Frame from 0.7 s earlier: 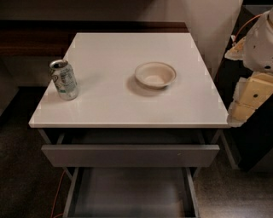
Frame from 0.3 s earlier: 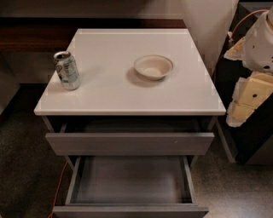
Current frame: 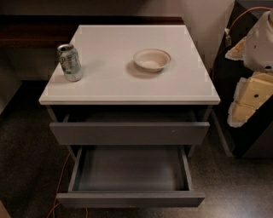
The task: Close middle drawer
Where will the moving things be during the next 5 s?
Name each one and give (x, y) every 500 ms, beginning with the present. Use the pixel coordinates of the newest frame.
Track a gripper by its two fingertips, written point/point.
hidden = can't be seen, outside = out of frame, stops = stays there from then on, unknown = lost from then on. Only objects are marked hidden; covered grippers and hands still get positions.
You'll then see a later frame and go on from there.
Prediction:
gray drawer: (131, 176) (131, 168) (131, 166) stops
robot gripper: (226, 56)/(232, 125) (225, 56)/(231, 125) (219, 60)/(226, 129) (206, 73)/(213, 142) (180, 97)/(192, 166) (156, 130)/(163, 173) (144, 156)/(145, 176) (138, 172)/(136, 183) (136, 179)/(134, 190) (134, 185)/(132, 197) (137, 189)/(135, 200)

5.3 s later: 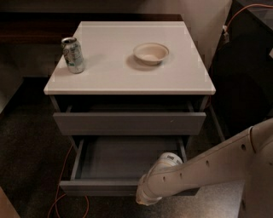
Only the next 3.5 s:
gray drawer: (131, 166) (131, 165) (131, 161) (131, 158) (131, 154) (131, 151) (131, 148) (131, 145)
robot gripper: (140, 191)/(139, 201) (143, 187)/(142, 196) (146, 181)/(145, 189) (146, 178)/(145, 186) (146, 174)/(145, 182) (147, 170)/(145, 178) (146, 165)/(145, 172) (146, 160)/(145, 167)

